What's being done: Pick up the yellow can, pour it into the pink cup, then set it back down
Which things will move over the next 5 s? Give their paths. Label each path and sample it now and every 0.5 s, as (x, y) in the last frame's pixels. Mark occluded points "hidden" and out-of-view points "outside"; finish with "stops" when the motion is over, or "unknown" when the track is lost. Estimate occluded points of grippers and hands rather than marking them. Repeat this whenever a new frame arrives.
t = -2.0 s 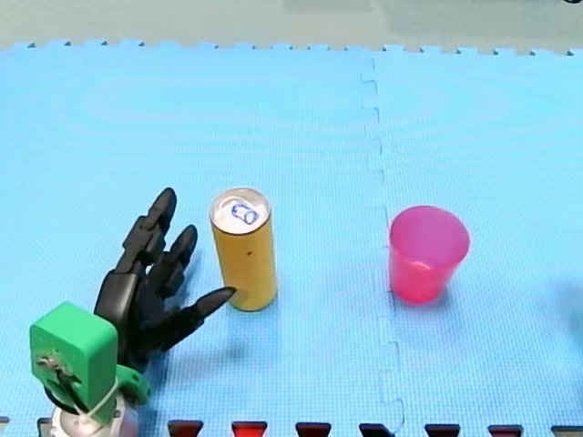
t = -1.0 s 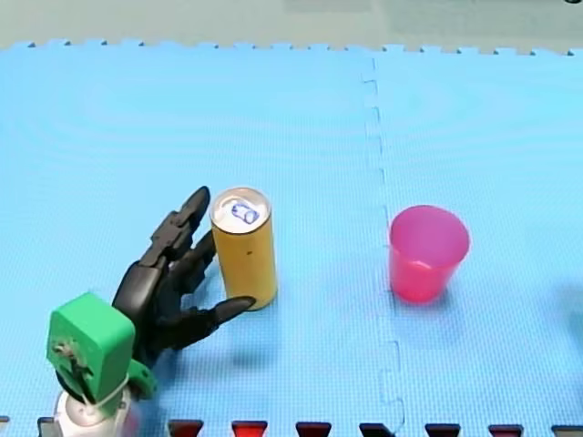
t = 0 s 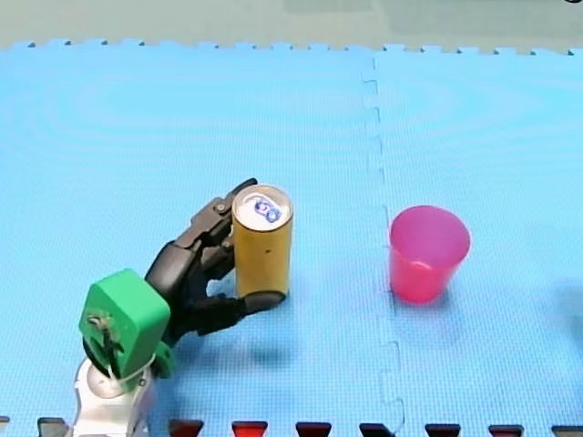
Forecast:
yellow can: (262, 247) (265, 246) (258, 242) (255, 239) (257, 211) (278, 179) (292, 158) (324, 140) (344, 130) (344, 126) (330, 115)
robot's left hand: (271, 254) (278, 232) (277, 221) (270, 218) (280, 187) (297, 162) (319, 145) (351, 135) (383, 132) (386, 135) (368, 131)
robot's right hand: outside outside outside outside outside (579, 263) (569, 265) (558, 266) (553, 266) stops

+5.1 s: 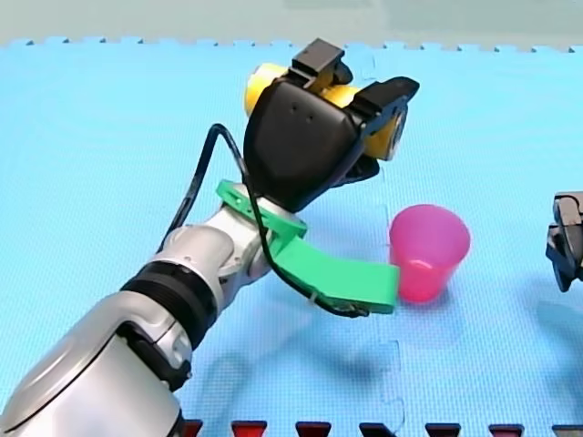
yellow can: (326, 113) (324, 111) (334, 115) (345, 124) (337, 125) (329, 123) (319, 119) (294, 124) (285, 157) (264, 191) (243, 225)
robot's left hand: (366, 132) (362, 132) (375, 134) (383, 145) (375, 148) (371, 148) (357, 139) (335, 115) (313, 148) (304, 168) (247, 207)
robot's right hand: (554, 263) (554, 262) (555, 264) (556, 267) (557, 265) (556, 263) (558, 264) (560, 264) (559, 266) (558, 268) (569, 268)

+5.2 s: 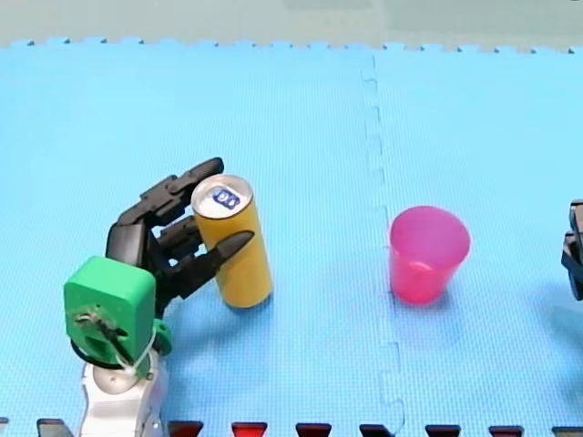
yellow can: (233, 241) (244, 256) (256, 257) (256, 253) (250, 251) stops
robot's left hand: (247, 214) (260, 237) (273, 240) (280, 246) (254, 240) (248, 235) (249, 234) (245, 233) (241, 232) (240, 232) (232, 237)
robot's right hand: (570, 269) (571, 270) (577, 270) (581, 269) (581, 269) (581, 267) outside (574, 266) (565, 258) (561, 254) (552, 250)

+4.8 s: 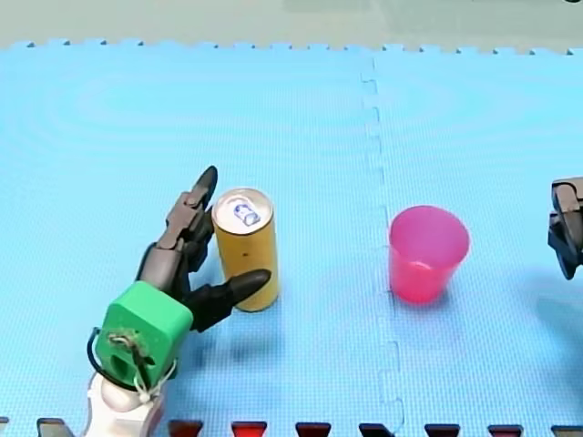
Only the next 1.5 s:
robot's left hand: (240, 232) (218, 250) (215, 254) (216, 257)

